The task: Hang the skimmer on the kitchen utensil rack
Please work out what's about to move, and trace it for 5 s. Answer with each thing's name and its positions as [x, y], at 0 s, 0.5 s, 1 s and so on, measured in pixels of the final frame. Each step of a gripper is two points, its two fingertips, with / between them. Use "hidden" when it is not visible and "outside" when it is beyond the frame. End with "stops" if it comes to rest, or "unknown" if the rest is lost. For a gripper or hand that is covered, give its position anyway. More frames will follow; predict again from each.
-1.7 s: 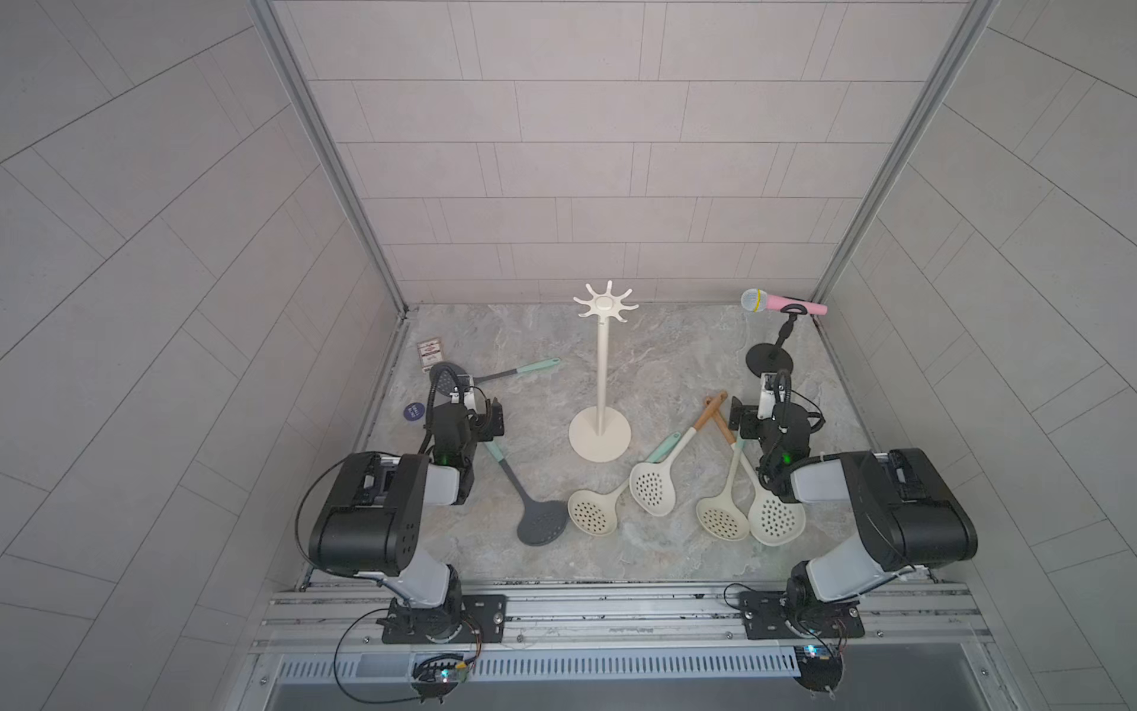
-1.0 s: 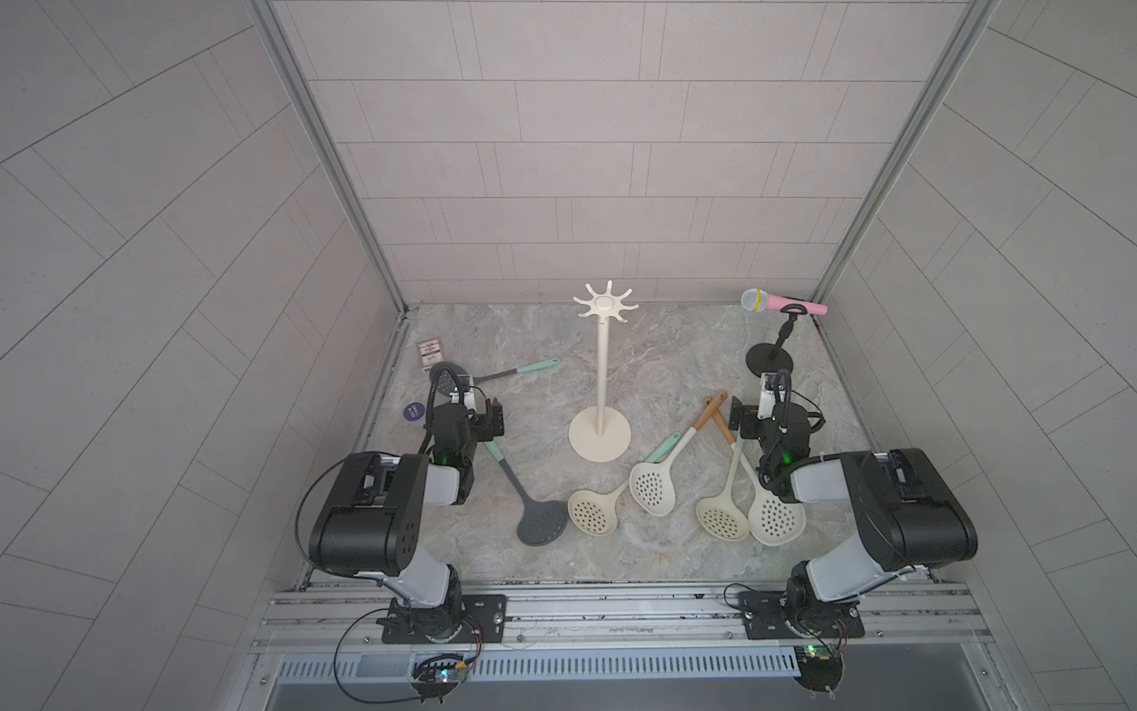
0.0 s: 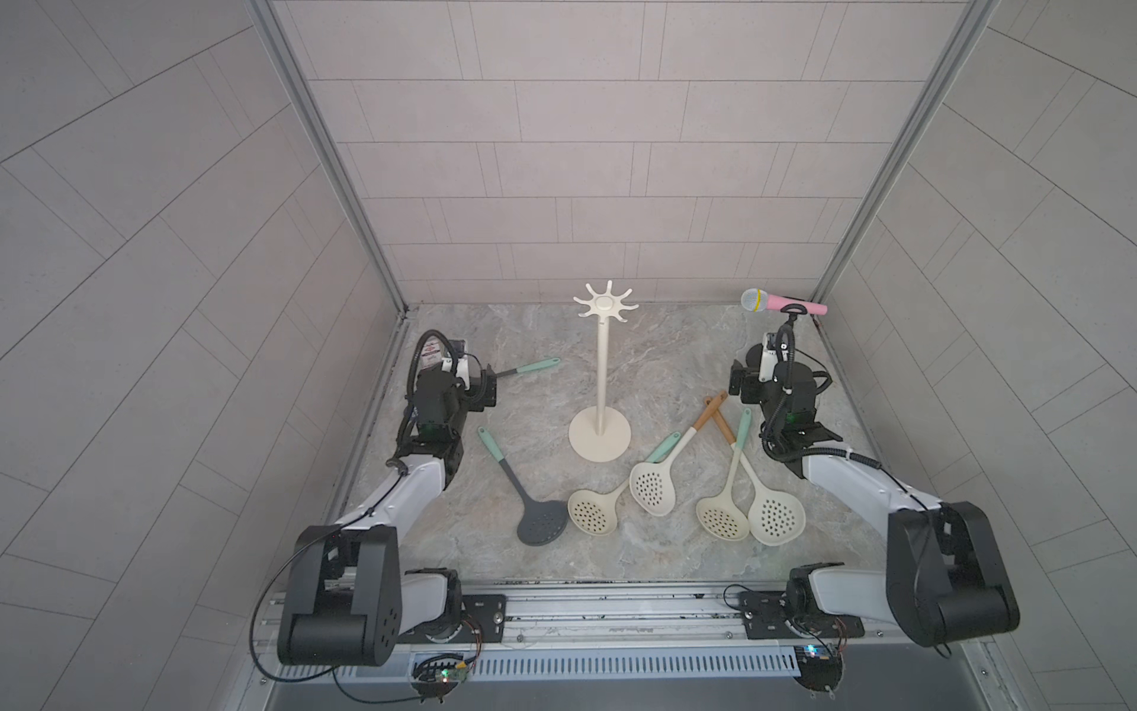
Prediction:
cream utensil rack: [602, 379] [602, 379] [602, 379] [602, 379] [583, 371] [568, 378] [561, 380] [561, 380] [563, 378] [583, 363] [592, 348]
left gripper: [483, 370]/[492, 368] [471, 395]/[480, 395] [459, 414]/[468, 414] [448, 421]/[457, 421] [439, 421]/[448, 421] stops
right gripper: [732, 363]/[741, 364] [676, 404]/[686, 404] [630, 426]/[641, 425] [597, 421]/[608, 418] [585, 407]/[593, 402] [581, 416]/[591, 411] [567, 417]/[579, 414] [547, 406]/[563, 403] [545, 386]/[562, 385] [572, 366]/[586, 364] [577, 350]/[593, 352]

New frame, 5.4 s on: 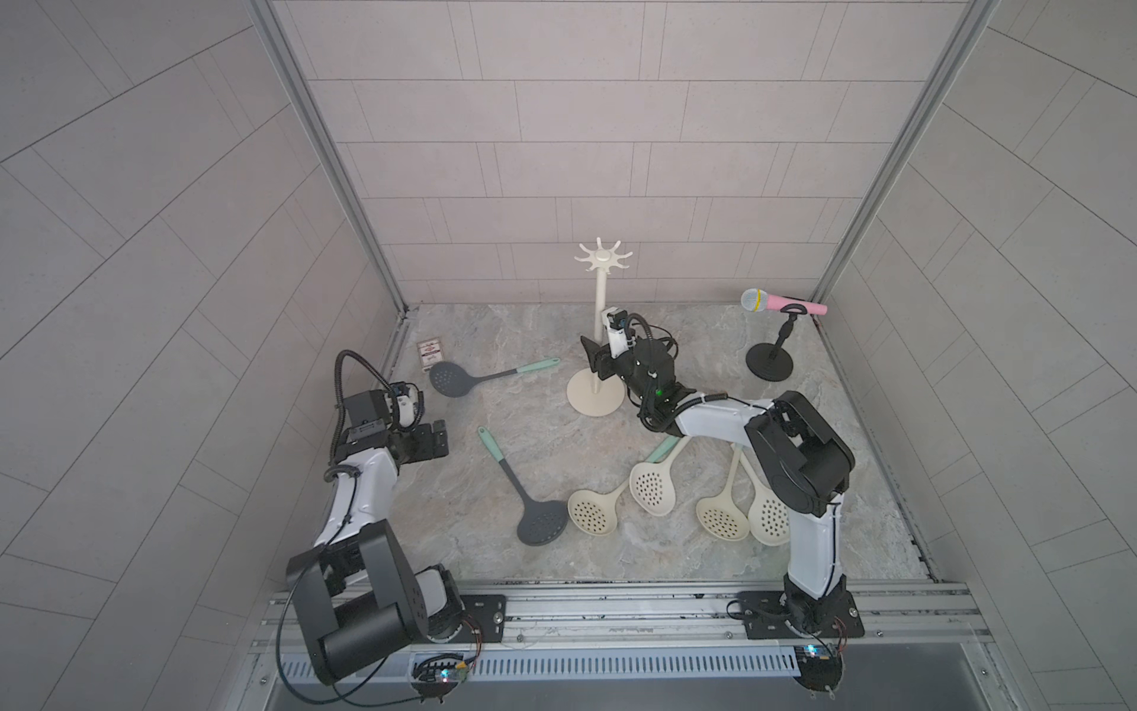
grey skimmer with mint handle: [485, 377] [485, 377] [485, 377] [485, 377] [485, 377] [483, 366] [479, 355] [478, 348] stops
left gripper: [433, 421]/[444, 421] [414, 379]/[425, 379] [425, 363]/[439, 382] [422, 352]/[437, 372] [421, 353]/[438, 374] [428, 365]/[439, 377] [431, 371]/[436, 375] [431, 369]/[436, 373] [440, 368]/[443, 374] stops
right gripper: [581, 338]/[599, 341] [620, 368]/[636, 371] [643, 398]/[656, 402] [650, 409]/[661, 411] [652, 413]/[663, 415] [655, 416]/[666, 417] [633, 429]/[645, 429] [575, 429]/[589, 431] [496, 392]/[510, 396] [484, 354]/[500, 355] [490, 329]/[505, 327]

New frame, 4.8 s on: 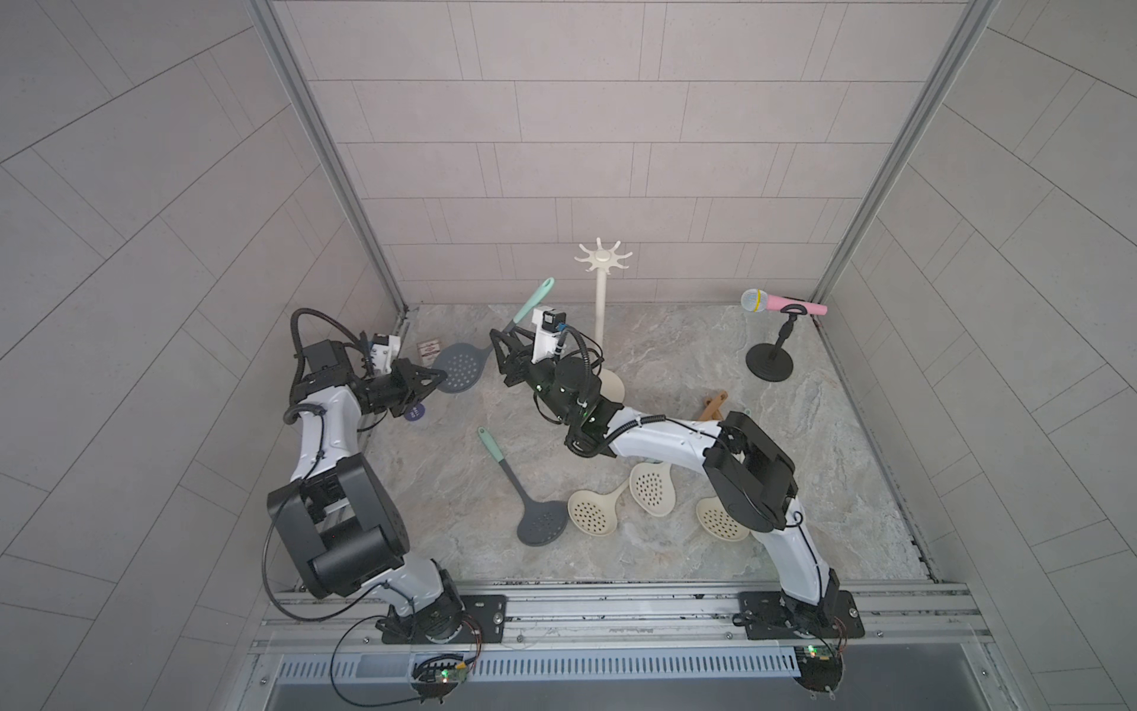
grey skimmer with mint handle: [485, 343] [481, 340] [539, 368] [579, 395] [570, 389] [570, 387] [572, 385] [573, 383] stops
left gripper: [444, 370]/[448, 375] [441, 370]/[444, 375] [430, 378]/[429, 397] [423, 387]/[419, 416] [425, 398]/[425, 419] [424, 405]/[433, 417] [415, 400]/[425, 413] stops
right gripper: [490, 331]/[508, 329] [489, 327]/[499, 325] [544, 353]/[552, 349] [583, 375]/[588, 370] [572, 367]/[577, 361] [572, 364]/[577, 359] [573, 363]/[579, 357] stops

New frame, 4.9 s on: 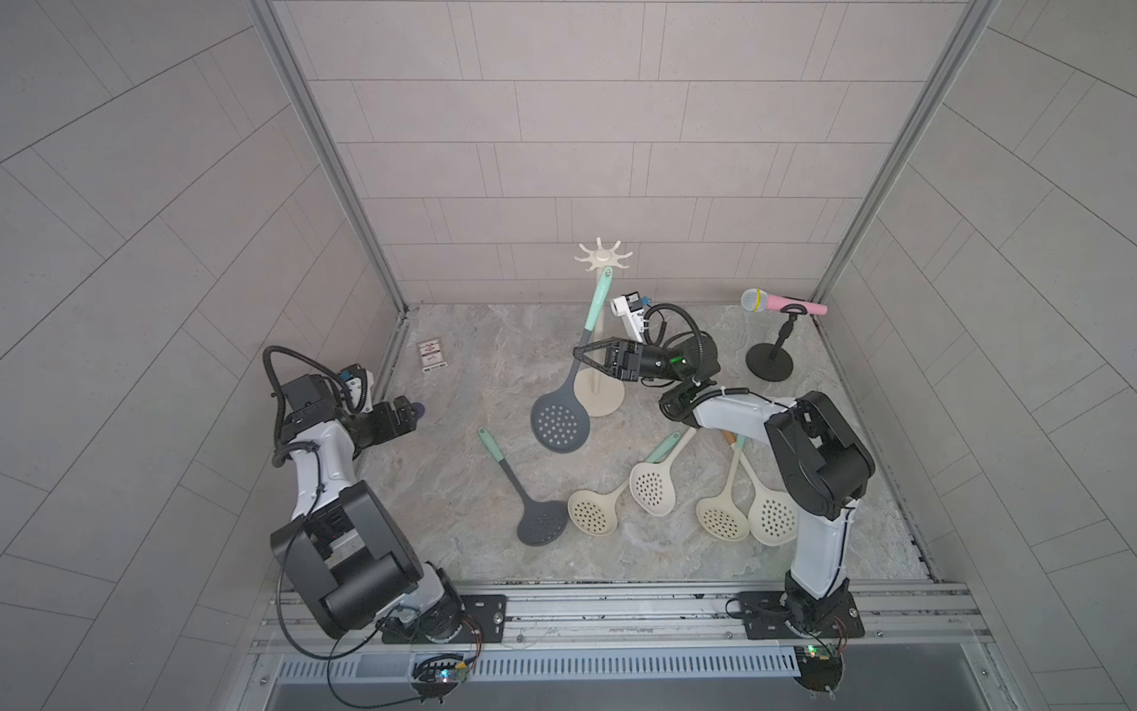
grey skimmer with mint handle: [572, 377] [579, 368] [586, 359] [597, 347] stops
left gripper: [405, 395]/[416, 409] [416, 396]/[429, 410] [427, 397]/[442, 412] [453, 382]/[467, 395] [504, 338]/[517, 354] [548, 319]/[561, 329] [571, 310]/[584, 318] [582, 319]/[592, 324] [586, 324]/[595, 329] stops
right gripper: [572, 354]/[577, 347] [585, 361]/[588, 353] [599, 368]/[598, 359] [625, 379]/[631, 371] [663, 405]/[670, 395] [681, 418]/[690, 410] stops

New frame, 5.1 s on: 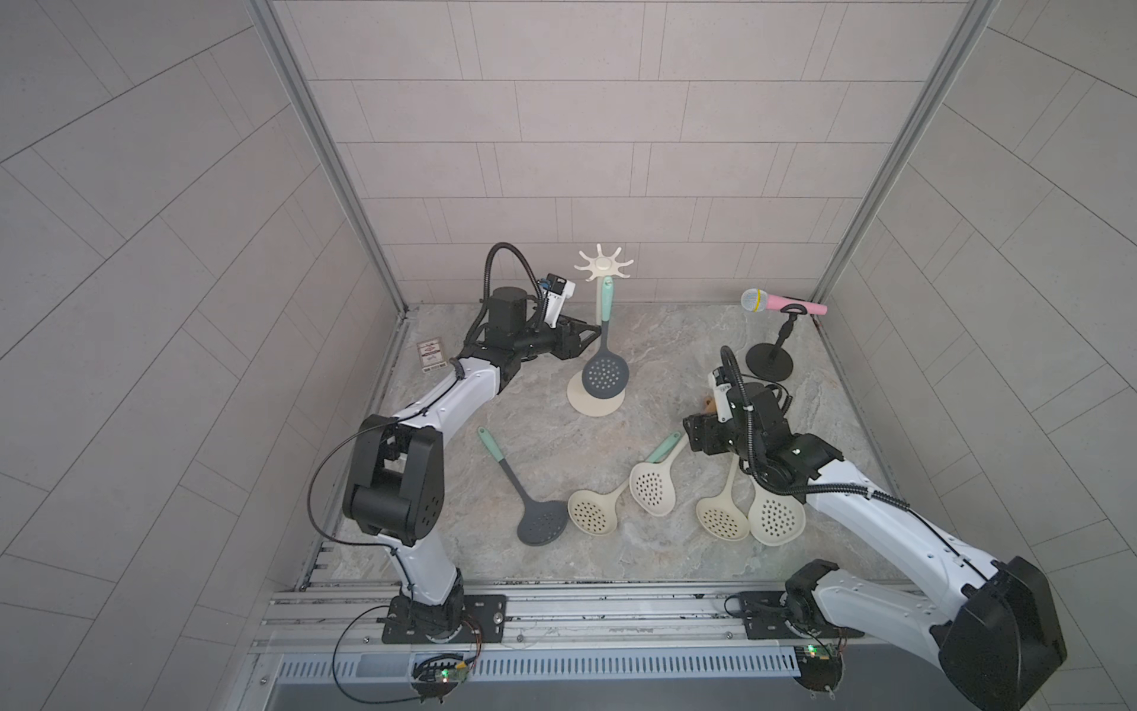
cream utensil rack: [599, 338] [600, 332] [592, 324] [580, 317] [570, 314] stops
grey skimmer with mint handle: [606, 347] [602, 336] [606, 328] [600, 322] [587, 318] stops
left gripper: [593, 324]/[602, 331] [592, 306]/[600, 315] [586, 304]/[596, 308] [578, 301]/[590, 302] [570, 301]/[584, 301] [560, 318]/[574, 318] [536, 346]/[547, 346] [466, 370]/[477, 369] [392, 396]/[404, 393] [391, 403]/[404, 403] [398, 405]/[412, 409]
right gripper: [682, 421]/[691, 414] [686, 419]/[695, 412] [681, 418]/[690, 412] [678, 418]/[687, 412] [675, 420]/[684, 413] [672, 422]/[681, 415] [662, 433]/[670, 427] [595, 467]/[605, 469] [515, 492]/[527, 506] [505, 490]/[518, 503] [502, 486]/[514, 499]

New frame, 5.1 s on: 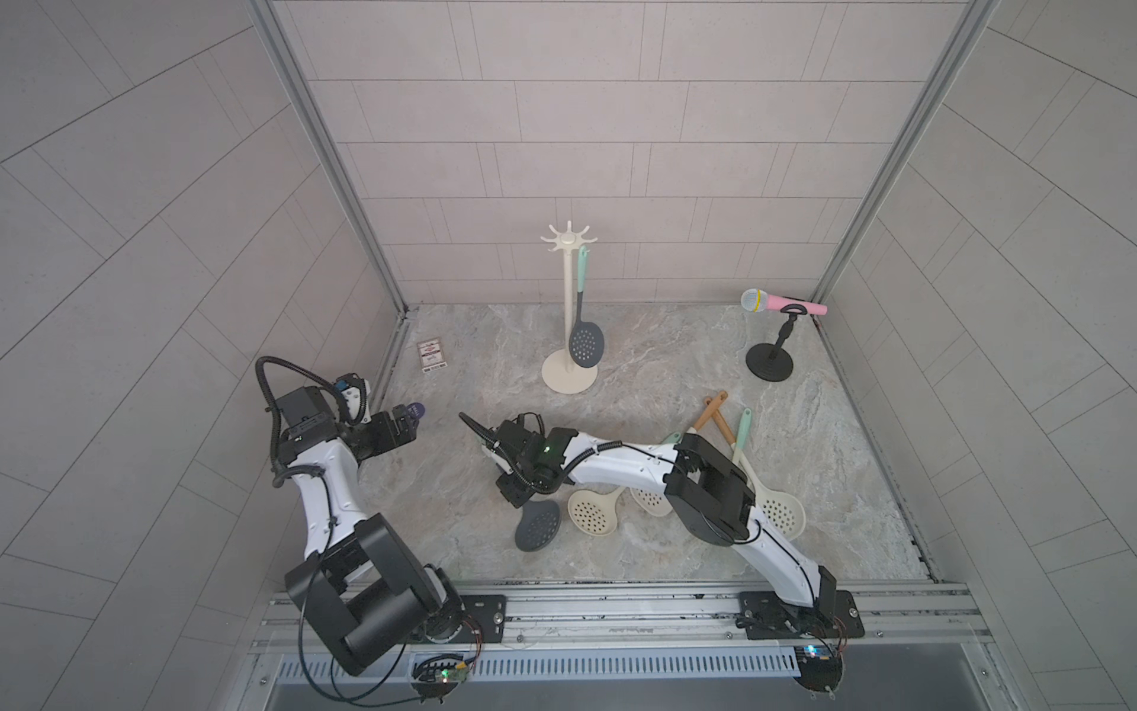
grey skimmer with mint handle: [524, 501] [544, 492] [571, 461] [584, 417] [592, 380] [591, 361] [588, 359] [578, 357] [563, 348] [560, 340] [560, 329]
left gripper: [400, 405]/[414, 411] [414, 417]/[434, 425] [422, 422]/[447, 430] [419, 423]/[439, 429] [405, 421]/[418, 426] [400, 419]/[411, 425] [400, 419]/[413, 425] [403, 419]/[415, 423] [408, 412]/[422, 415] [417, 399]/[433, 402] [432, 396]/[448, 402]
right gripper: [501, 485]/[513, 498] [528, 476]/[536, 485] [554, 446]/[560, 445] [567, 403]/[572, 396] [578, 367]/[583, 360] [579, 347]/[584, 340] [576, 345]/[581, 338] [569, 345]/[574, 338] [560, 338]/[565, 331] [560, 343]/[565, 335] [574, 370]/[577, 359]

